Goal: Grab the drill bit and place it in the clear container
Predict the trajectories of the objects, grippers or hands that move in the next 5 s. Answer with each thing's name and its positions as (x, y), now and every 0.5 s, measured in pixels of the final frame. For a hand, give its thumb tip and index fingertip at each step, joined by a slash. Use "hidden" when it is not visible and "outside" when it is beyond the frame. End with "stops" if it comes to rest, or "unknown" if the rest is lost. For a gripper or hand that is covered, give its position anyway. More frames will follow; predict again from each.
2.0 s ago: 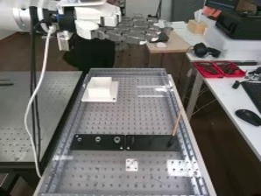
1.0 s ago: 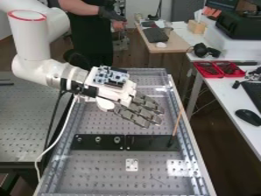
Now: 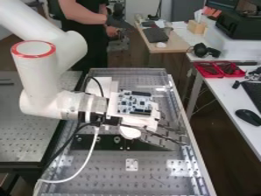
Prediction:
five-fingered robot hand: (151, 128)/(168, 127) (153, 130)/(166, 130) (154, 132)/(164, 133) (153, 134)/(161, 135) (153, 135)/(159, 136) (153, 135)/(158, 136) stops
human hand, gloved on the right: (128, 25)/(134, 29) (128, 26)/(134, 31) (128, 28)/(134, 32) (127, 30)/(131, 33) (126, 31)/(130, 33) (126, 31)/(130, 33) (126, 31)/(130, 33) (126, 31)/(130, 33) stops
human hand, bare on the left: (118, 30)/(116, 34) (116, 32)/(115, 35) (116, 33)/(114, 36) (115, 34)/(113, 37) stops

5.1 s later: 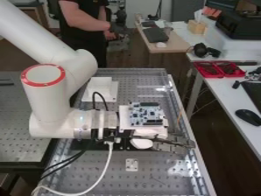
five-fingered robot hand: (152, 134)/(157, 134) (152, 134)/(157, 135) (152, 134)/(157, 135) (152, 134)/(159, 134) (152, 134)/(161, 134) (151, 134)/(157, 134) (151, 135)/(156, 135) (152, 134)/(156, 134) (152, 131)/(156, 132) (152, 129)/(157, 130) (149, 107)/(154, 107)
human hand, gloved on the right: (124, 31)/(128, 33) (125, 31)/(129, 33) (126, 31)/(129, 33) (126, 29)/(130, 31) (126, 30)/(133, 32) (125, 31)/(129, 33) (126, 31)/(130, 33) (127, 30)/(131, 32) (128, 27)/(133, 29) (130, 25)/(135, 26) outside

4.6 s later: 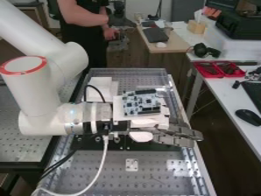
thin dark drill bit: hidden hidden hidden (146, 61) (148, 64) (148, 76) (147, 84) (148, 85) hidden hidden hidden
five-fingered robot hand: (153, 129)/(157, 129) (148, 101)/(153, 101) (144, 74)/(149, 73) (142, 58)/(147, 56) (144, 62)/(149, 61) (145, 73)/(149, 72) (145, 80)/(150, 79) (145, 81)/(154, 80) (143, 76)/(163, 74) (139, 65)/(166, 64) (131, 57)/(160, 59)
human hand, gloved on the right: (130, 24)/(135, 26) outside outside outside (133, 10)/(138, 10) (134, 15)/(139, 16) (134, 19)/(139, 19) (134, 17)/(139, 18) (130, 12)/(136, 13) (124, 4)/(129, 6) (120, 1)/(125, 2)
human hand, bare on the left: (119, 31)/(115, 37) outside outside outside (121, 21)/(120, 25) (122, 21)/(120, 26) (121, 22)/(120, 26) (121, 22)/(120, 27) (130, 25)/(133, 29) (148, 33)/(155, 33) (147, 37)/(156, 35)

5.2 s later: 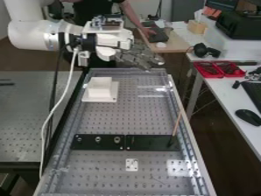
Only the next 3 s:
five-fingered robot hand: (128, 53)/(159, 57) (128, 43)/(165, 45) (128, 43)/(165, 46) (126, 40)/(165, 45) (124, 39)/(164, 45) (120, 36)/(158, 41) (117, 33)/(151, 37)

